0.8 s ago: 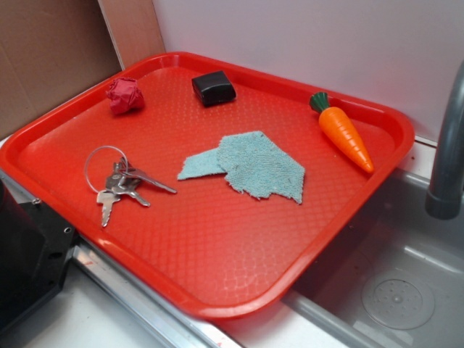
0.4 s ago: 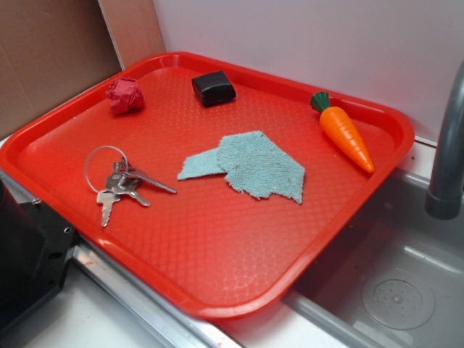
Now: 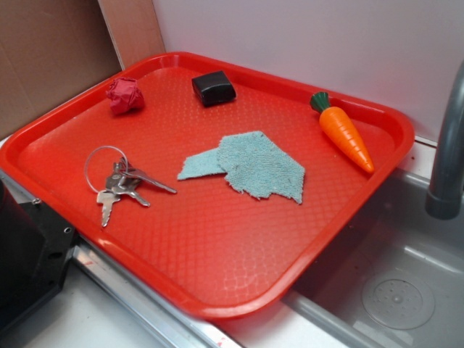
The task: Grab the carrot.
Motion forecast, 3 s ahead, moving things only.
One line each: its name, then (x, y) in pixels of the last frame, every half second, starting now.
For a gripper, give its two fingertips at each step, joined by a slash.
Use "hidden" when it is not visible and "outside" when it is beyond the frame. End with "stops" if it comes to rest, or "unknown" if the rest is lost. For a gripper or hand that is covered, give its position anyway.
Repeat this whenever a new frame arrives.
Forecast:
orange toy carrot: (342, 132) (342, 132) (342, 132) (342, 132) (342, 132) (345, 131) (315, 78)
robot's right gripper: outside (123, 35)/(200, 19) (237, 97)/(304, 74) (292, 125)/(347, 99) (318, 152)/(368, 131) (329, 147)/(362, 135) (296, 103)/(338, 100)

